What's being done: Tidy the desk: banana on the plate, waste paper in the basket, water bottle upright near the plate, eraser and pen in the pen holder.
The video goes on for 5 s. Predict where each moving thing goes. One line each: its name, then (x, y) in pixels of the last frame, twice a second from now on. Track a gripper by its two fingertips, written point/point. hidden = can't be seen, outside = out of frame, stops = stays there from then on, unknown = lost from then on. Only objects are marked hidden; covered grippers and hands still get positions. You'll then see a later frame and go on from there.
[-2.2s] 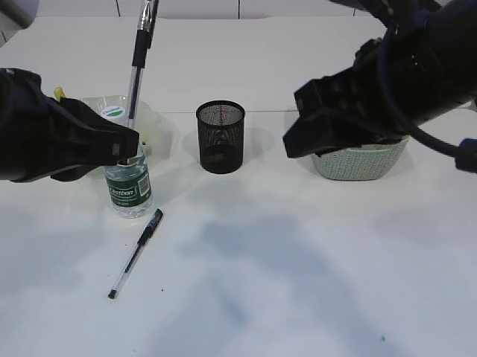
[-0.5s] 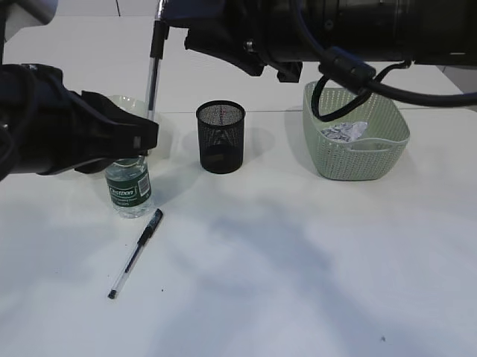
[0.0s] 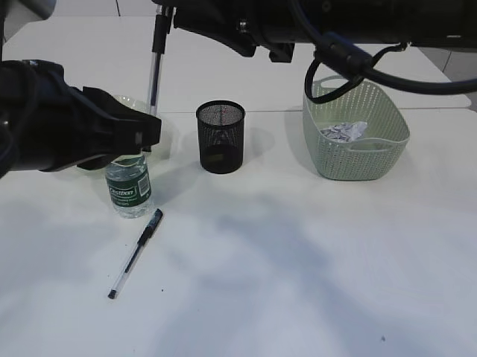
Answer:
clear pen with black cap: (157, 68) (157, 66) (160, 66) (153, 65) (140, 62) (116, 53) (140, 65) (212, 82) (257, 85) (246, 69) (234, 77)
robot's left gripper: (156, 120)/(158, 120) (157, 117)/(160, 117) (157, 118)/(159, 118) (154, 117)/(163, 117) (125, 116)/(172, 121) outside outside outside outside outside outside
robot's right gripper: outside/(176, 17) outside/(161, 11) (156, 5)/(161, 10) (155, 3)/(158, 8) outside/(147, 3) outside/(147, 4) (167, 16)/(171, 20) (234, 44)/(238, 45) (265, 49)/(268, 49) (249, 32)/(253, 32) (234, 47)/(237, 46)

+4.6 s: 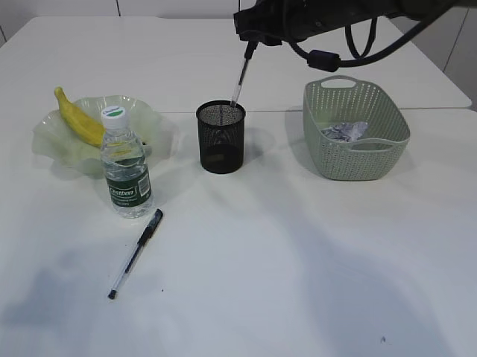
clear pen with black cap: (244, 67) (232, 79) (229, 104) (224, 118) (215, 119) stops
robot's left gripper: outside outside outside outside outside outside outside outside outside outside/(10, 199) (57, 229)/(91, 236)
robot's right gripper: (247, 34)/(250, 33) (233, 50)/(236, 50) (228, 80)/(230, 79) (226, 89)/(233, 88) (223, 88)/(236, 84) (225, 51)/(239, 49) (315, 42)/(334, 39) (371, 103)/(393, 97) (418, 166)/(440, 160) stops

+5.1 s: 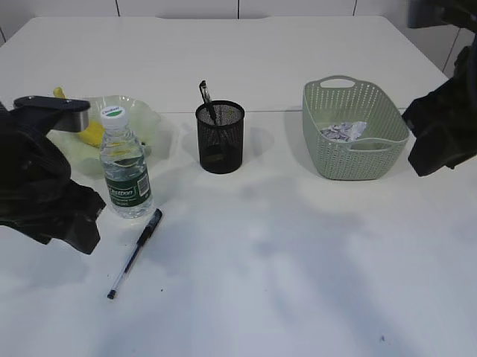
clear pen with black cap: (136, 254) (136, 254) (136, 254) (136, 254) (136, 254) (136, 254) (136, 254) (134, 253) (132, 233) (132, 193) (132, 151)
robot's left gripper: (64, 231)/(97, 237) (91, 247)/(122, 252) (105, 261)/(134, 266) (111, 272)/(139, 276) (114, 272)/(142, 276) (118, 279)/(144, 285) (113, 278)/(139, 283) (121, 282)/(124, 283) (122, 282)/(124, 282) (123, 238)/(125, 238) (124, 187)/(126, 187)

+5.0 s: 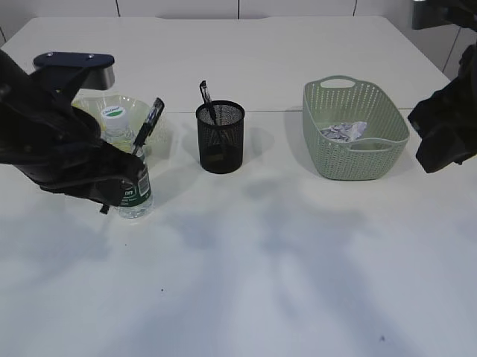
clear pen with black cap: (132, 155) (137, 106) (148, 79) (169, 86) (187, 91) (188, 80) (188, 68) (188, 68) (188, 68) (191, 69) (174, 72)
robot's left gripper: (122, 189)/(125, 190) (126, 144)/(129, 145) (132, 149)/(135, 150) (172, 152)/(174, 153) (185, 148)/(188, 149) (187, 140)/(189, 141) (190, 126)/(192, 127) (190, 126)/(192, 127) (190, 126)/(192, 127) (190, 126)/(192, 127) (184, 126)/(199, 128)
robot's right gripper: (427, 163)/(449, 156) (425, 165)/(448, 158) (419, 167)/(442, 160) (389, 146)/(411, 142) (292, 82)/(311, 83) (222, 21)/(242, 25) outside outside/(205, 8) outside/(190, 4) outside/(189, 2) outside/(181, 3)

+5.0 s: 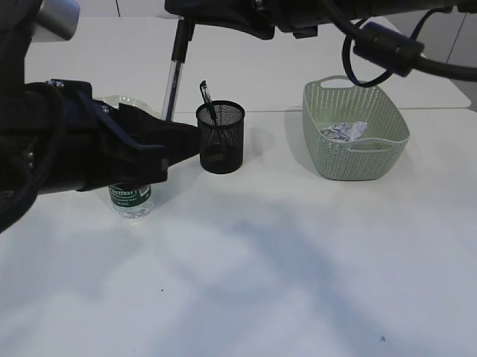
clear pen with black cap: (174, 72) (174, 73) (160, 73) (167, 54) (185, 49) (240, 48) (247, 59) (237, 75) (234, 93) (233, 111) (225, 123)
robot's left gripper: (184, 126)/(199, 128) (169, 124)/(217, 130) (126, 108)/(171, 114) outside/(40, 92) outside outside stops
robot's right gripper: outside/(181, 3) outside/(179, 4) outside/(180, 1) outside outside (264, 0)/(267, 2) (260, 14)/(264, 14) (243, 43)/(246, 43) (238, 66)/(241, 66) (240, 76)/(243, 76) (234, 80)/(246, 77)

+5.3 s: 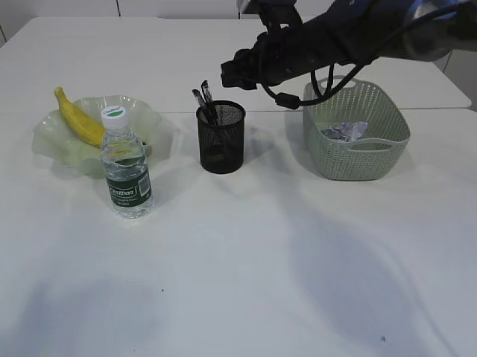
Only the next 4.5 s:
robot's right gripper: (228, 81)/(240, 79) (290, 75)/(305, 73) (376, 108)/(394, 106) (457, 160)/outside outside outside stops

